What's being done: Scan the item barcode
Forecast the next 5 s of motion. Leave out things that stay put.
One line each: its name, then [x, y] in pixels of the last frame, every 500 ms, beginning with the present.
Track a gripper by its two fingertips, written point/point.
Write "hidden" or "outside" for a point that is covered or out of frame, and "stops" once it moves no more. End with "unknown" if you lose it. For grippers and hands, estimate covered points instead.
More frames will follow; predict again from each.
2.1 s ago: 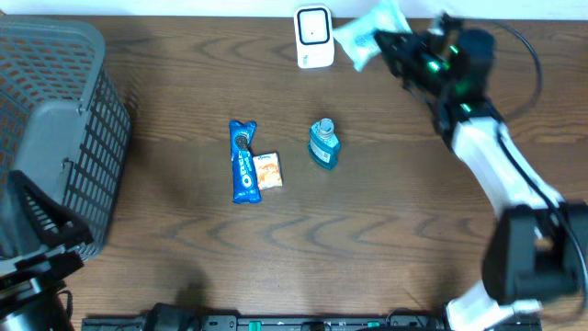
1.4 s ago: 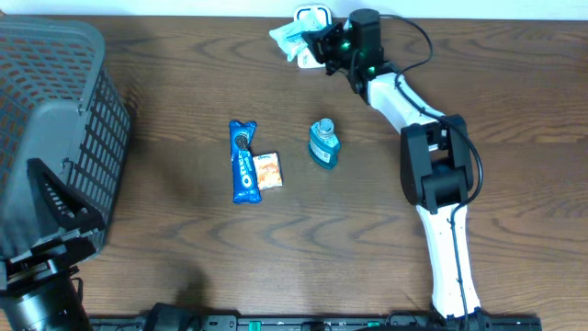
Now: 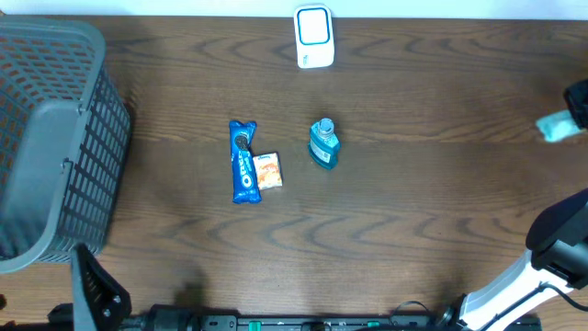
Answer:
light teal wipes pack: [561, 126] [576, 158] [569, 176] [564, 181] stops
blue mouthwash bottle: [323, 144] [323, 144] [323, 144] [323, 144] [323, 144] [323, 144] [326, 146] [328, 147] [333, 153] [308, 153] [288, 145]
robot's left gripper: outside/[73, 243] [7, 222]/[101, 217] [44, 217]/[128, 213] [20, 225]/[110, 213] [6, 234]/[90, 209] [6, 235]/[89, 210] [8, 235]/[90, 210] [8, 235]/[90, 210] [8, 235]/[91, 210] [12, 233]/[94, 209] [37, 228]/[113, 209]
robot's right gripper: [581, 119]/[581, 119] outside [581, 168]/[585, 175] [531, 125]/[559, 160] [357, 95]/[400, 95] [305, 128]/[347, 110] [303, 140]/[341, 118] [313, 132]/[326, 124] [323, 138]/[334, 133] [295, 135]/[302, 133] [289, 125]/[295, 122]

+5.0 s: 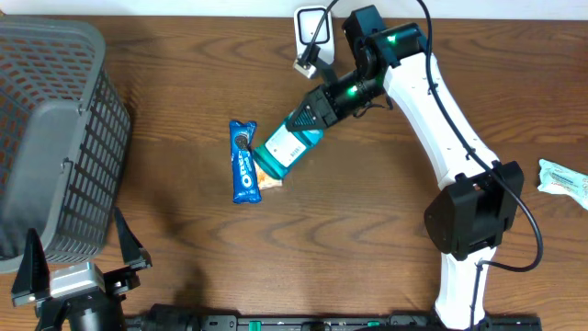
blue mouthwash bottle: [288, 145] [296, 85] [307, 7] hidden [308, 3] [321, 5] [319, 9] [427, 30] [522, 53] hidden [580, 142]
robot's left gripper: [37, 228]/[113, 209] [44, 228]/[118, 210] [45, 228]/[119, 210] [49, 229]/[122, 212] [52, 229]/[124, 213] [52, 229]/[124, 213] [53, 229]/[125, 213] [53, 230]/[125, 213] [53, 230]/[125, 214] [56, 231]/[127, 215] [67, 205]/[132, 187]
robot's right gripper: [289, 125]/[295, 122] [291, 68]/[300, 60] outside outside [298, 4]/outside [306, 10]/[312, 0] [303, 11]/[309, 1] [419, 13]/[426, 6] [542, 83]/[554, 78] [584, 127]/outside [495, 21]/[550, 21]

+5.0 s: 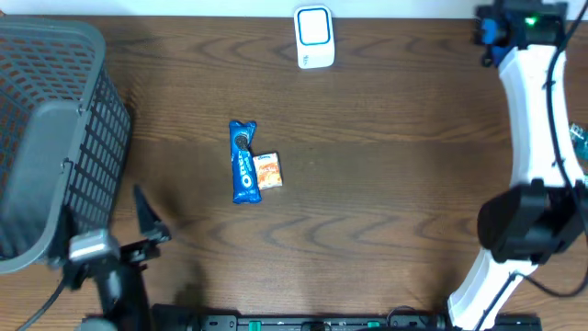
blue Oreo pack: [243, 162] [243, 162] [243, 162] [243, 162] [251, 167] [263, 176] [274, 185] [275, 186] [272, 186] [275, 186] [282, 180]
small orange and white packet: [267, 171] [267, 171] [267, 171] hidden hidden hidden [294, 160] stops
robot's left gripper: [67, 205]/[132, 187] [122, 199]/[164, 179] [132, 204]/[172, 184] stops
robot's right gripper: [495, 21]/[550, 21] [328, 97]/[369, 90] [227, 158]/[266, 134] [216, 181]/[246, 166] [227, 173]/[252, 166] [272, 172]/[273, 172] [275, 190]/[275, 190] [270, 184]/[270, 184] [265, 187]/[265, 187] [269, 184]/[269, 184] [279, 179]/[279, 179]

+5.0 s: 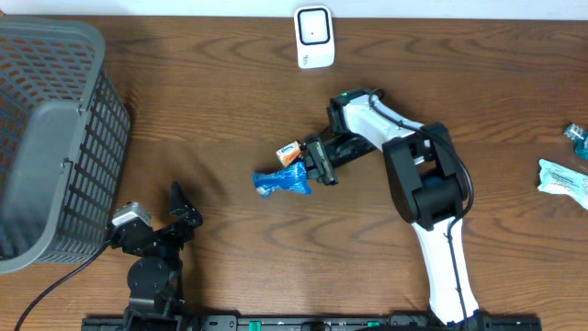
blue Oreo pack: [282, 180] [325, 125] [326, 59] [312, 31] [376, 57] [439, 83] [537, 114] [534, 149] [533, 156] stops
robot's right gripper: [279, 179]/[279, 179] [323, 118]/[323, 118] [321, 42]/[321, 42] [306, 21]/[306, 21] [305, 48]/[305, 48] [421, 63]/[421, 63] [531, 103]/[531, 103] [517, 111]/[553, 134] [337, 116]/[380, 122] [279, 129]/[306, 163] [284, 142]/[310, 175]

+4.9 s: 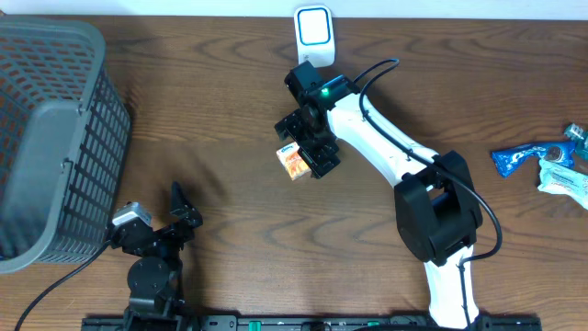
small orange and white packet: [294, 160] [294, 163] [296, 166] [300, 166] [305, 167] [293, 182] [275, 188] [276, 177] hidden hidden hidden
robot's left gripper: [132, 203]/[173, 184] [132, 203]/[173, 184] [126, 196]/[167, 177] [164, 186]/[211, 187] [171, 189]/[219, 194] stops
robot's right gripper: [284, 141]/[310, 174] [280, 154]/[305, 185] [284, 164]/[300, 178] [284, 164]/[301, 177] [298, 172]/[312, 177] [286, 193]/[304, 195] [263, 197]/[284, 202] [267, 192]/[283, 194] [272, 88]/[288, 87] [293, 5]/[314, 7] [299, 27]/[318, 26]

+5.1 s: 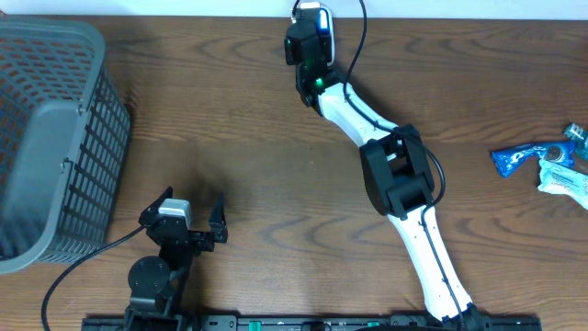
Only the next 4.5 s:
robot's right gripper: [300, 27]/[318, 27] [391, 31]/[410, 31] [515, 109]/[532, 118] [502, 60]/[542, 85] [572, 22]/outside outside [560, 181]/outside [464, 172]/[518, 179] [440, 184]/[487, 190] [440, 184]/[487, 190]

